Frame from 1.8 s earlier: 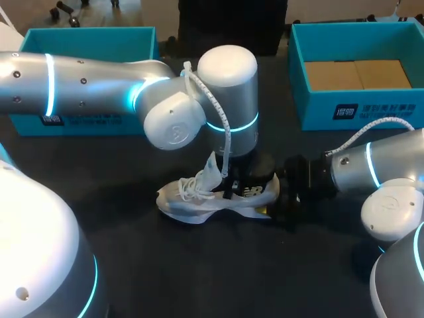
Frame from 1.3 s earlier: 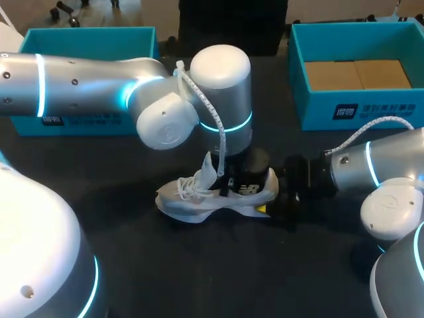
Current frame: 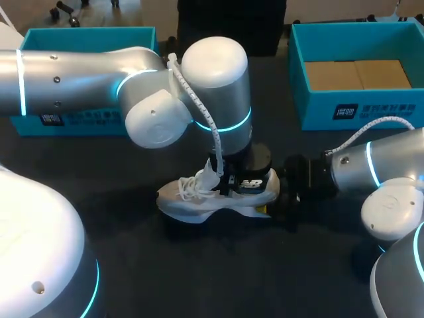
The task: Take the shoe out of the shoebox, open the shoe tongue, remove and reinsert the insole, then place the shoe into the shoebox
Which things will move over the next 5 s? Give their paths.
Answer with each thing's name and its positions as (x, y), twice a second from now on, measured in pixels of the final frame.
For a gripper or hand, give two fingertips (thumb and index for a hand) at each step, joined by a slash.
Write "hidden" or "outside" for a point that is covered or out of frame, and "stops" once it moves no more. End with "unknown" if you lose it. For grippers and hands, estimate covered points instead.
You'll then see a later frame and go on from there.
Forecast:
hand on the left: outside outside outside outside outside outside outside (224, 81)/(228, 91) (230, 82)/(231, 96) (236, 84)/(234, 102) (238, 76)/(235, 100)
robot's left gripper: (234, 189)/(234, 190) (241, 185)/(240, 186) (250, 184)/(250, 185) (257, 181)/(257, 182) (251, 167)/(250, 186) (242, 155)/(241, 189) (235, 158)/(233, 196) (232, 159)/(231, 198) (230, 155)/(231, 195) (230, 161)/(231, 201) (240, 157)/(240, 196)

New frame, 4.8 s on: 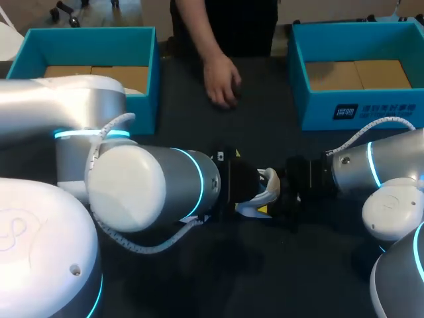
blue insole: hidden hidden hidden hidden hidden hidden hidden (242, 180) (253, 171) (266, 169) (270, 162)
hand on the left: (239, 85)/(235, 105) (237, 63)/(234, 91) (237, 63)/(234, 91) (237, 64)/(234, 91) (237, 63)/(234, 91) (215, 35)/(210, 50) (169, 22)/(162, 29) outside outside outside outside
hand on the right: outside outside outside outside outside outside (226, 29)/(231, 40) (132, 26)/(137, 36) outside outside outside
robot's left gripper: (235, 158)/(235, 198) (251, 156)/(250, 193) (254, 160)/(252, 185) (251, 165)/(249, 181) (245, 175)/(245, 177) (245, 171)/(245, 173) (245, 168)/(245, 170) (258, 161)/(259, 163) (274, 151)/(275, 154) (279, 137)/(280, 139) (283, 125)/(284, 127)

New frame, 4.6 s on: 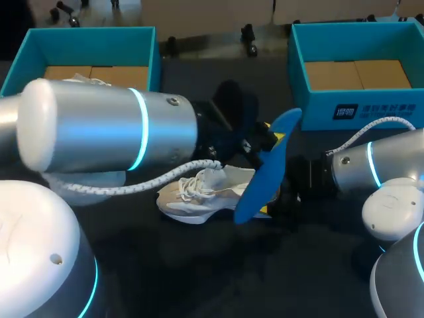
blue insole: (268, 169) (271, 161) (272, 155) (278, 140) (286, 126) (285, 125) (287, 118) (294, 103) (306, 87) (316, 91) (311, 94)
robot's left gripper: (280, 135)/(282, 136) (282, 124)/(284, 126) (279, 125)/(280, 127) (283, 103)/(285, 104) (288, 84)/(291, 84) (289, 83)/(291, 84) (287, 83)/(289, 83) (292, 78)/(294, 79) (311, 53)/(312, 54) (319, 56)/(320, 58) (317, 55)/(318, 56)

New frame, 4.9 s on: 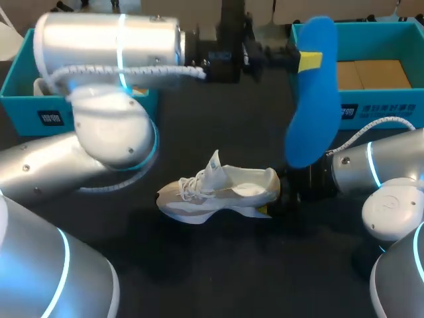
blue insole: (315, 96) (295, 85) (280, 90) (273, 104) (271, 112) stops
robot's left gripper: (320, 58)/(320, 59) (298, 39)/(298, 40) (288, 40)/(288, 40) (272, 45)/(273, 44) (274, 58)/(274, 57) stops
robot's right gripper: (258, 209)/(259, 184) (258, 209)/(259, 184) (258, 209)/(259, 184) (258, 209)/(259, 184) (258, 209)/(259, 184) (258, 209)/(259, 184) (258, 211)/(260, 182) (264, 210)/(266, 180) (274, 206)/(276, 177) (274, 200)/(275, 170) (275, 201)/(275, 169)

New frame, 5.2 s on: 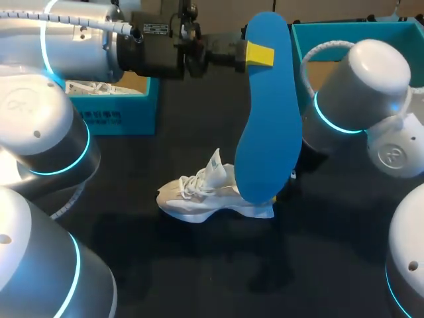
robot's right gripper: (276, 199)/(276, 168) (273, 195)/(272, 164) (271, 195)/(270, 165) (271, 195)/(270, 164) (270, 194)/(269, 163) (265, 185)/(265, 154) (253, 185)/(251, 157) (248, 189)/(246, 163) (245, 185)/(244, 178) (241, 187)/(241, 186) (240, 186)/(240, 185)

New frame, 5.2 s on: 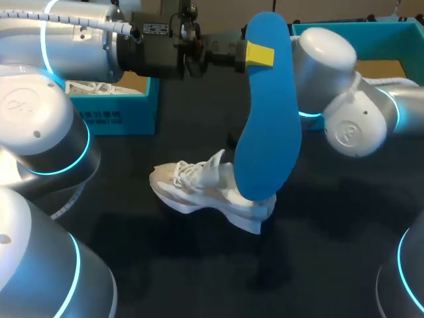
white and beige sneaker: (214, 191) (218, 187) (225, 188) (231, 189) (235, 190) (232, 194) (230, 199) (228, 203) stops
robot's right gripper: (242, 190)/(243, 189) (246, 193)/(247, 192) (247, 204)/(248, 203) (252, 208)/(254, 208) (246, 212)/(248, 213) (242, 223)/(243, 223) (233, 224)/(250, 229) (234, 209)/(267, 219) (246, 195)/(278, 207) (248, 184)/(278, 196) (264, 176)/(289, 188)

